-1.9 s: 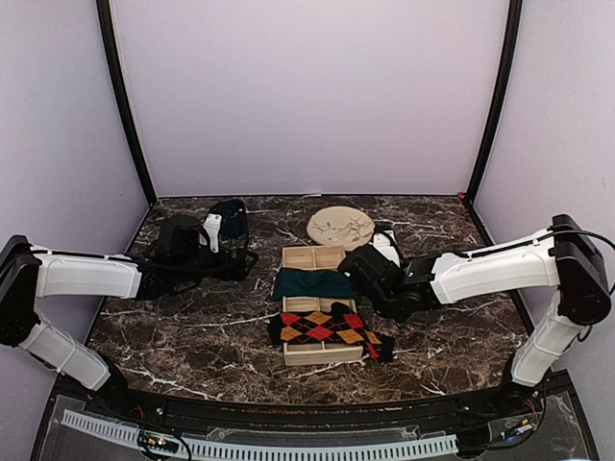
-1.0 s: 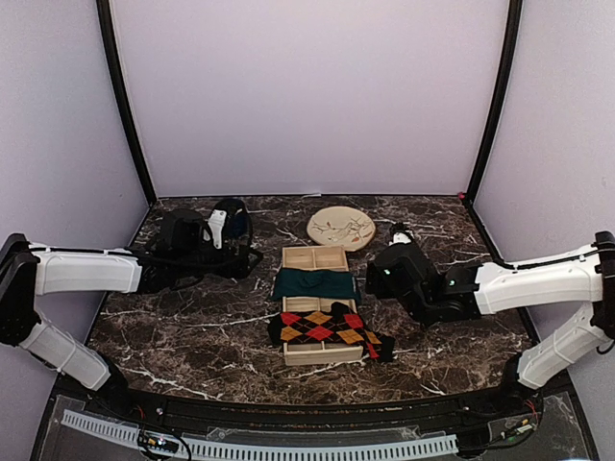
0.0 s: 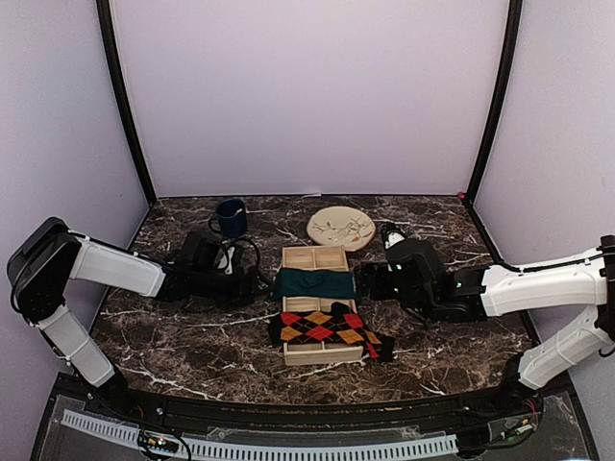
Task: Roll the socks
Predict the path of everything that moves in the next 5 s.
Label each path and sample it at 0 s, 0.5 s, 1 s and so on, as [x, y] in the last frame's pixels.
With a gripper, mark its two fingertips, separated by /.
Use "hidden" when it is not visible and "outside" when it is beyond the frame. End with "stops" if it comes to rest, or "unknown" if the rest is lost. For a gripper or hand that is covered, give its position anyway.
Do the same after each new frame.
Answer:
right gripper: [356, 292]/[356, 275] [354, 292]/[354, 275] [354, 292]/[354, 275] [354, 292]/[354, 275] [353, 292]/[353, 276] [350, 291]/[350, 278] [331, 308]/[330, 295] [286, 342]/[283, 329] [263, 355]/[258, 344] [262, 362]/[255, 351] [269, 359]/[263, 349]

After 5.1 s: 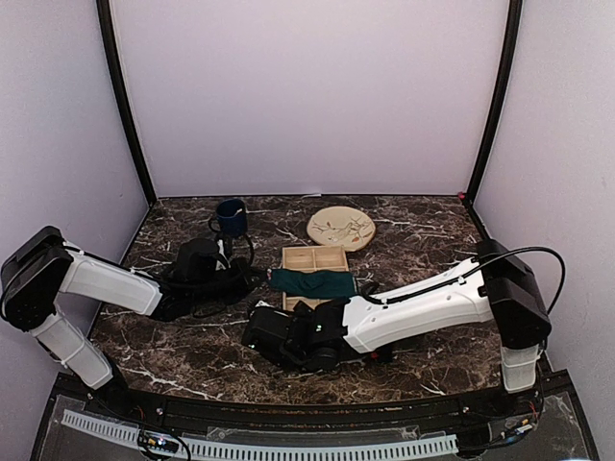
dark teal sock: [312, 282] [312, 282] [315, 282] [321, 278] [334, 267] [356, 267] [388, 282] [402, 293] stops
left gripper: [269, 278]/[269, 275] [270, 278]/[270, 275] [273, 273]/[273, 270] [284, 257]/[284, 253] [318, 228]/[318, 224] [365, 222]/[365, 219] [404, 231]/[405, 228] [413, 245]/[415, 238] [354, 224]/[354, 217] [310, 245]/[310, 239] [296, 268]/[297, 261]
right gripper: [272, 357]/[266, 348] [275, 353]/[270, 346] [275, 347]/[270, 339] [283, 338]/[278, 329] [311, 328]/[307, 318] [346, 328]/[343, 317] [369, 345]/[366, 333] [374, 352]/[372, 341] [369, 353]/[366, 343] [356, 360]/[354, 349] [351, 366]/[349, 357]

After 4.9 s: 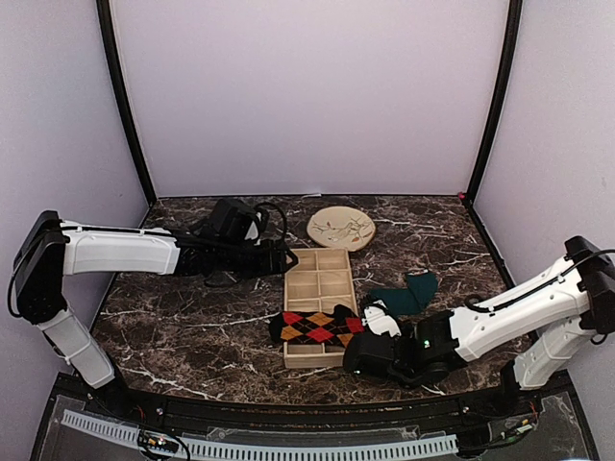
black, red and orange argyle sock: [329, 331] [329, 332] [328, 332] [321, 332] [314, 331] [310, 330] [309, 329] [307, 328] [301, 328] [295, 328] [292, 330]
wooden compartment tray: [321, 308] [321, 309] [323, 309] [319, 310] [315, 310] [311, 309] [310, 309] [309, 309] [280, 302] [249, 294] [226, 288]
left gripper: [296, 263]/[297, 256] [294, 286]/[296, 278] [294, 291]/[296, 284] [292, 288]/[295, 282] [290, 285]/[294, 280] [288, 284]/[291, 280] [287, 284]/[290, 280] [286, 284]/[289, 280] [259, 280]/[262, 276] [231, 276]/[234, 272] [209, 272]/[213, 268]
right gripper: [351, 366]/[349, 356] [352, 368]/[350, 359] [355, 362]/[353, 354] [356, 362]/[354, 355] [357, 362]/[355, 356] [346, 364]/[343, 358] [340, 369]/[338, 363] [336, 369]/[334, 363] [331, 365]/[329, 360] [326, 362]/[324, 356] [323, 359]/[321, 353]

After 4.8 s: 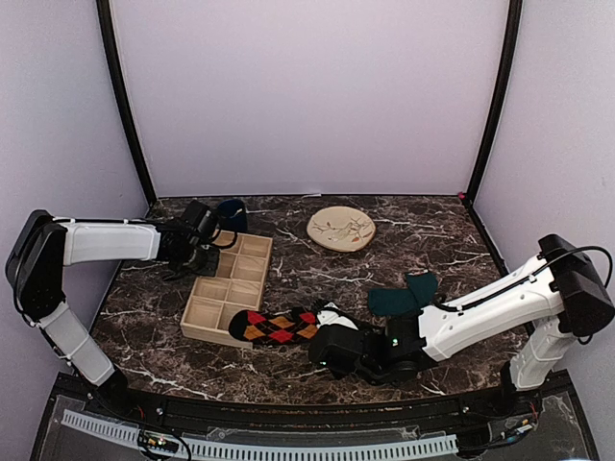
black, red and orange argyle sock: [291, 328] [295, 333] [298, 336] [298, 336] [298, 336] [300, 336] [303, 336] [306, 337] stops
wooden compartment tray: [228, 289] [222, 287] [217, 284] [215, 279] stops
left gripper: [211, 273]/[215, 269] [205, 270]/[208, 265] [199, 266]/[202, 261] [196, 261]/[201, 256] [198, 258]/[204, 250] [226, 280]/[232, 270] [259, 345]/[270, 337] [261, 356]/[272, 349] [260, 361]/[271, 354] [257, 362]/[266, 355] [254, 362]/[263, 355]
right gripper: [323, 359]/[321, 353] [323, 358]/[321, 352] [323, 357]/[321, 351] [320, 355]/[318, 350] [320, 355]/[318, 349] [323, 354]/[321, 348] [326, 356]/[324, 350] [335, 357]/[333, 351] [347, 353]/[345, 348] [354, 347]/[352, 341] [353, 346]/[352, 340]

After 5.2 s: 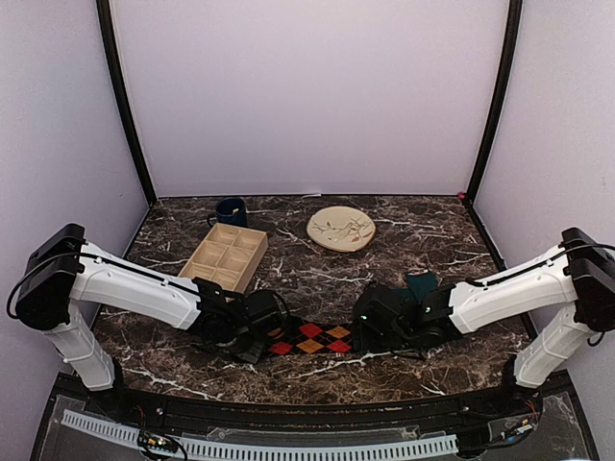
black, red and orange argyle sock: [309, 338] [309, 338] [314, 339] [325, 339] [338, 336] [345, 334] [345, 333] [341, 333] [326, 332] [308, 334] [298, 335]
left gripper: [253, 362]/[261, 355] [253, 362]/[261, 355] [253, 361]/[261, 353] [266, 353]/[275, 349] [278, 348]/[288, 346] [282, 345]/[292, 344] [284, 343]/[293, 342] [275, 328]/[285, 321] [260, 344]/[270, 335] [262, 350]/[270, 340] [263, 353]/[271, 343]
right gripper: [354, 346]/[353, 340] [353, 346]/[352, 340] [362, 346]/[361, 341] [378, 344]/[377, 338] [392, 340]/[391, 335] [400, 338]/[399, 333] [394, 337]/[393, 331] [378, 327]/[377, 321] [331, 317]/[330, 312] [297, 315]/[296, 310] [280, 320]/[279, 314]

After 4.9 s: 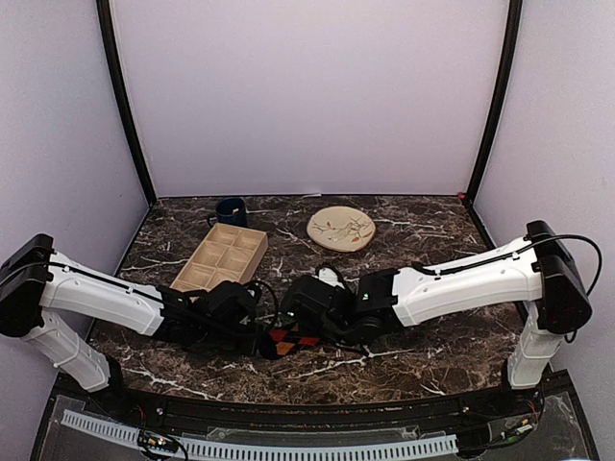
left gripper: [263, 353]/[271, 343] [263, 353]/[270, 343] [263, 353]/[270, 344] [263, 352]/[269, 343] [263, 351]/[269, 341] [262, 351]/[268, 341] [262, 348]/[268, 338] [260, 339]/[266, 328] [266, 345]/[275, 334] [271, 351]/[281, 341] [273, 356]/[283, 345]
right gripper: [283, 319]/[283, 313] [271, 322]/[270, 316] [259, 327]/[258, 321] [255, 335]/[254, 329] [253, 341]/[252, 335] [257, 344]/[256, 337] [275, 346]/[273, 334] [302, 361]/[299, 349] [315, 371]/[312, 359] stops

